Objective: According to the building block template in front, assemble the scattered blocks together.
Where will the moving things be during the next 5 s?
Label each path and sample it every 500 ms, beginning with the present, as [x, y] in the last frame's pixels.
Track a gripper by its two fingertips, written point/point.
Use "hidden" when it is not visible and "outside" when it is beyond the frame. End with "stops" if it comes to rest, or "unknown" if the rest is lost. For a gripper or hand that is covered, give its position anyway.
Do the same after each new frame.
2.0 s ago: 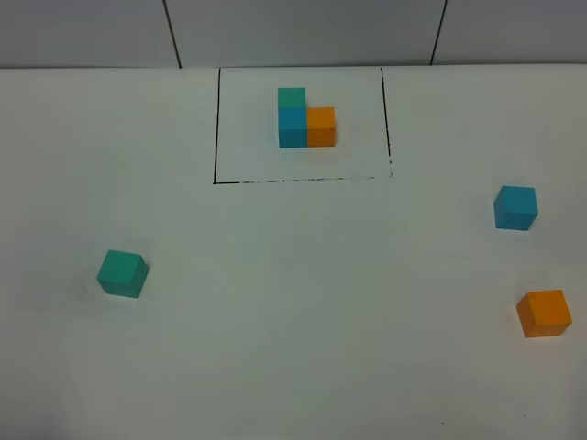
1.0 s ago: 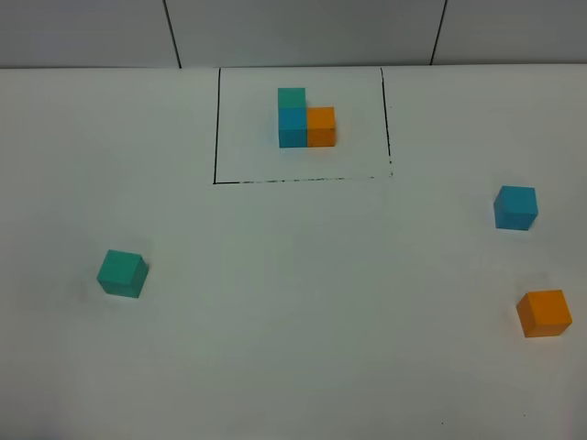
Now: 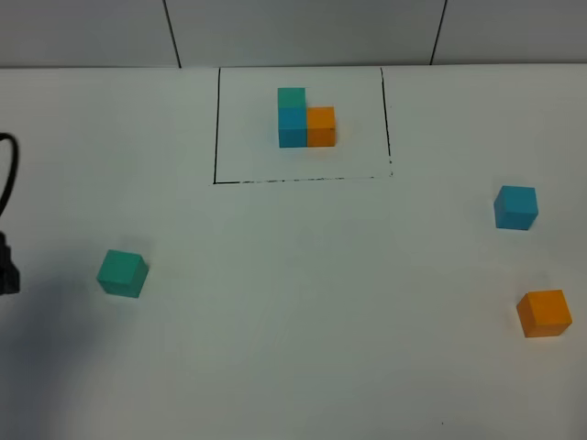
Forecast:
green cube: [123, 273] [123, 273] [123, 273] [123, 273] [122, 273] [134, 233] [211, 177] [261, 192] [281, 188] [281, 208] [281, 209]
left gripper: [11, 291]/[0, 286] [133, 269]/[40, 261] [150, 283]/[63, 273] [159, 291]/[76, 282] [147, 291]/[92, 285] [150, 253]/[112, 238] [217, 214]/[205, 175] [252, 226]/[258, 182] [266, 225]/[273, 179] [267, 240]/[274, 196] [266, 241]/[274, 196]

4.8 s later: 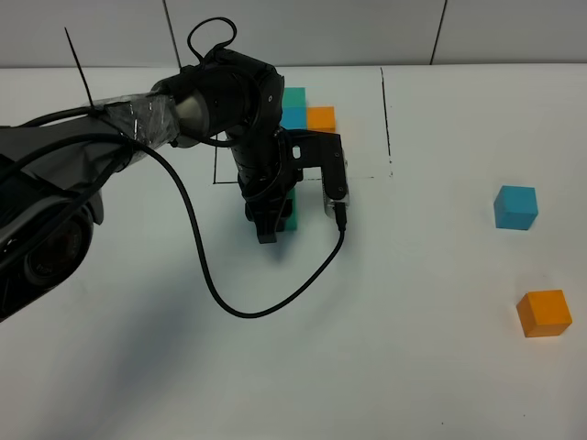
left gripper: [267, 241]/[274, 197] [264, 240]/[273, 192] [235, 201]/[245, 160] [207, 162]/[217, 129] outside outside outside outside outside outside outside

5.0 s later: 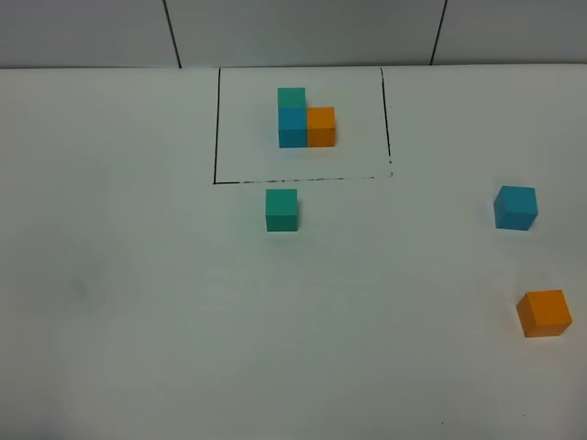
blue cube: [515, 208] [515, 208] [515, 208] [515, 208] [516, 208] [517, 208] [520, 207] [462, 219] [384, 235] [334, 239] [300, 240]
right gripper: outside outside [571, 264]/[585, 273] [505, 203]/[579, 206] [489, 211]/[570, 211] [490, 222]/[562, 221] [499, 221]/[545, 222] [441, 233]/[483, 234] [363, 249]/[406, 249] [313, 253]/[356, 253] [279, 255]/[321, 255]

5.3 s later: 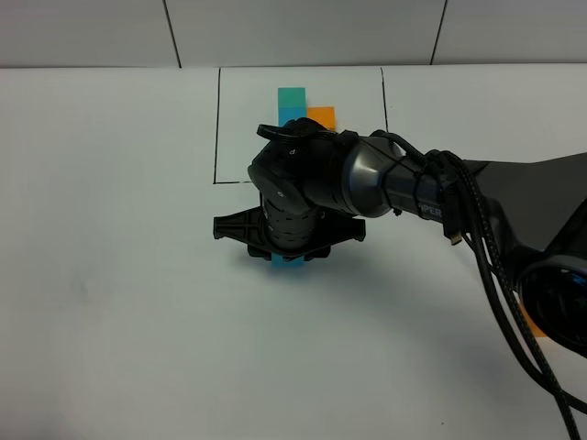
right gripper: [267, 258]/[308, 258] [264, 259]/[305, 259] [261, 259]/[302, 259] [260, 255]/[302, 255] [260, 253]/[302, 252] [260, 251]/[302, 251] [272, 240]/[336, 234] [300, 217]/[403, 199] [438, 256]/[540, 253] [498, 296]/[585, 297] [508, 326]/[585, 323]

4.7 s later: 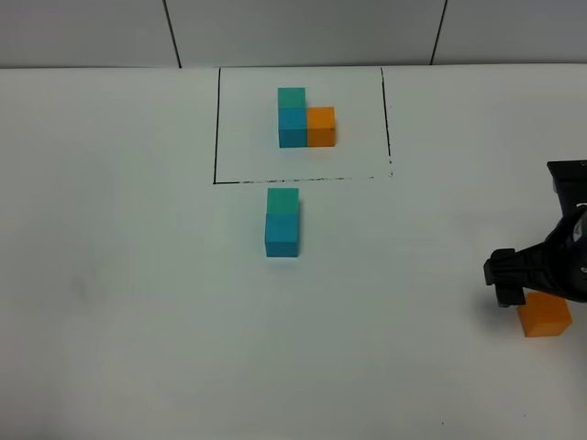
orange cube: [544, 313] [544, 313] [544, 313] [545, 313] [525, 285] [430, 227] [386, 220] [360, 227] [335, 234] [325, 236] [321, 236]
right gripper: [507, 305]/[585, 306] [509, 336]/[585, 331] [506, 333]/[585, 329] [519, 335]/[573, 332] [510, 310]/[544, 286] [439, 263]/[443, 221] [401, 259]/[397, 213] [375, 265]/[371, 218] [348, 271]/[345, 224] [339, 274]/[336, 226] [336, 276]/[332, 226]

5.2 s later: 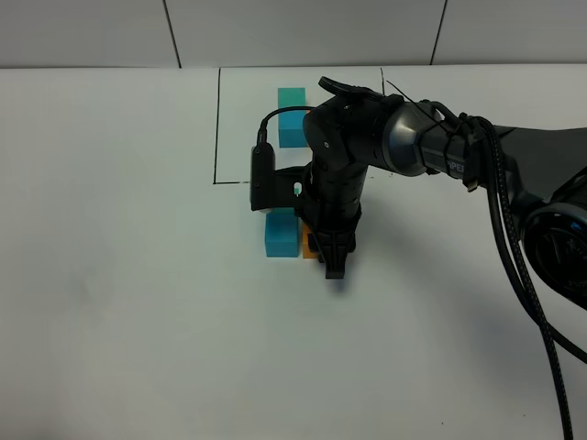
right gripper: [334, 277]/[330, 226] [332, 277]/[328, 226] [330, 277]/[326, 225] [329, 277]/[325, 225] [326, 278]/[323, 225] [326, 278]/[323, 225] [337, 257]/[331, 209] [356, 220]/[344, 185] [426, 170]/[422, 137] [520, 118]/[531, 81] [536, 153]/[547, 115]

